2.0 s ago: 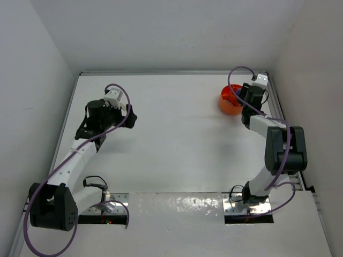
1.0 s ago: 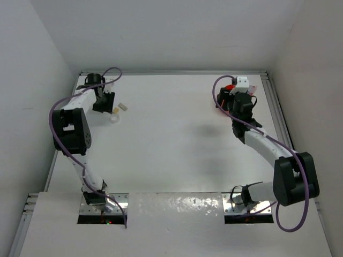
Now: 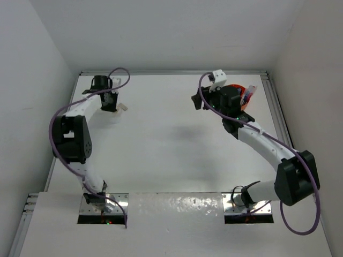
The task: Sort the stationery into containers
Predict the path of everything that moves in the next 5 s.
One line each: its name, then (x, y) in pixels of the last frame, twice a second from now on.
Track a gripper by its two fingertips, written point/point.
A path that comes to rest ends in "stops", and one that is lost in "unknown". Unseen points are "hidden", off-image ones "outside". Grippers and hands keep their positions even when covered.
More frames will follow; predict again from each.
clear tape roll: (115, 115) (137, 100) (144, 103) (144, 101) (145, 102) hidden hidden hidden hidden hidden (206, 130)
robot's left gripper: (114, 110)/(116, 111) (134, 99)/(135, 99) (142, 100)/(143, 101) (142, 99)/(143, 100) (133, 97)/(150, 102) (129, 104)/(144, 110) (125, 110)/(139, 119) (126, 107)/(142, 117) (125, 106)/(141, 116) stops
robot's right gripper: (192, 97)/(204, 93) (153, 98)/(160, 97) (145, 97)/(151, 98) (146, 101)/(149, 101) (157, 102)/(159, 102) (220, 90)/(222, 88) (228, 92)/(230, 91) (231, 93)/(233, 91) (231, 96)/(233, 95) (227, 100)/(230, 99) (206, 127)/(208, 126)

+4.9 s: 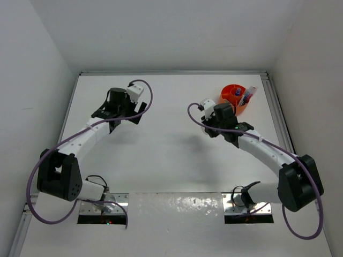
robot's left gripper: (123, 105)/(140, 115) (122, 106)/(140, 115) (117, 105)/(136, 113) (107, 105)/(127, 110) (105, 106)/(125, 109) (105, 108)/(125, 112) stops
robot's right gripper: (207, 129)/(209, 127) (205, 125)/(208, 124) (220, 69)/(222, 69) (228, 77)/(231, 78) (229, 85)/(231, 86) (226, 92)/(228, 93) (221, 87)/(228, 91) (220, 86)/(223, 87) (220, 88)/(222, 89) (219, 91)/(221, 91) (224, 90)/(227, 90)

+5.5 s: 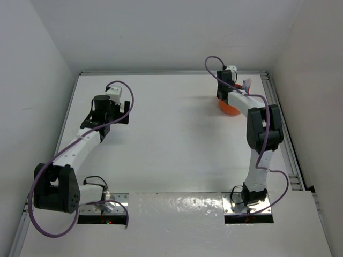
small tan eraser: hidden hidden hidden hidden (115, 111) (115, 111) hidden hidden hidden (121, 96) hidden
robot's left gripper: (107, 111)/(126, 114) (107, 111)/(126, 115) (106, 112)/(126, 115) (101, 107)/(113, 108) (101, 103)/(113, 107) (101, 101)/(113, 105) (109, 106)/(118, 110) (112, 110)/(117, 112) (115, 112)/(116, 112) (118, 103)/(120, 105) (153, 97)/(155, 101)
robot's right gripper: (224, 95)/(226, 95) (227, 100)/(228, 100) (235, 100)/(236, 101) (232, 93)/(234, 93) (227, 93)/(229, 93) (223, 98)/(224, 98) (226, 94)/(227, 94) (226, 94)/(227, 94) (227, 94)/(228, 94) (217, 96)/(219, 96) (174, 97)/(179, 95)

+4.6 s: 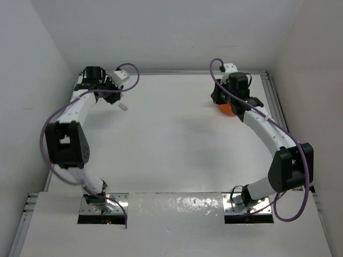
small tan eraser: (121, 96) hidden (162, 101) (162, 103) (161, 103) hidden hidden hidden hidden hidden hidden
robot's left gripper: (119, 96)/(121, 98) (154, 98)/(156, 101) (160, 102)/(162, 105) (161, 104)/(162, 108) (160, 104)/(162, 107) (159, 101)/(163, 109) (144, 103)/(158, 118) (135, 106)/(151, 118) (134, 106)/(150, 117) (134, 105)/(150, 116) (126, 105)/(144, 113)
robot's right gripper: (212, 95)/(215, 94) (170, 99)/(176, 97) (162, 105)/(167, 103) (160, 101)/(164, 100) (160, 101)/(163, 99) (162, 102)/(163, 102) (222, 91)/(222, 90) (228, 95)/(229, 95) (228, 96)/(228, 95) (227, 99)/(229, 97) (227, 95)/(234, 90)

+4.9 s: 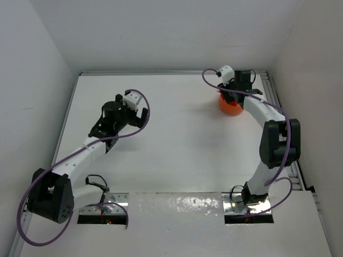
long off-white eraser: hidden (123, 107) (123, 107) (123, 108) (125, 98) (137, 82) (156, 88) (161, 90) hidden hidden hidden
robot's left gripper: (130, 105)/(147, 114) (109, 102)/(123, 97) (113, 111)/(129, 106) (120, 110)/(124, 109) (121, 109)/(124, 109) (145, 85)/(147, 87) (157, 95)/(159, 97) (158, 95)/(160, 98) (143, 90)/(160, 104) (118, 129)/(137, 134) (119, 134)/(138, 137)
robot's right gripper: (226, 96)/(233, 92) (223, 86)/(233, 84) (212, 92)/(222, 90) (211, 91)/(221, 89) (209, 94)/(219, 91) (177, 89)/(185, 85) (162, 93)/(169, 89) (163, 90)/(163, 90) (191, 89)/(192, 89) (228, 96)/(229, 95) (227, 94)/(227, 94)

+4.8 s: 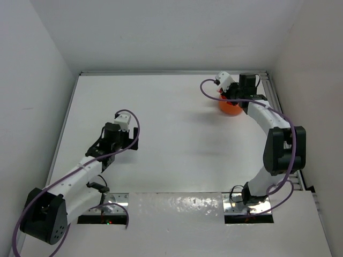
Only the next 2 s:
robot's left gripper: (119, 135)/(138, 138) (119, 133)/(138, 137) (119, 133)/(138, 136) (116, 131)/(135, 134) (112, 132)/(131, 133)
robot's right gripper: (228, 96)/(228, 95) (227, 95)/(228, 94) (228, 93)/(235, 86) (252, 89)/(275, 94) (261, 141)/(278, 156)

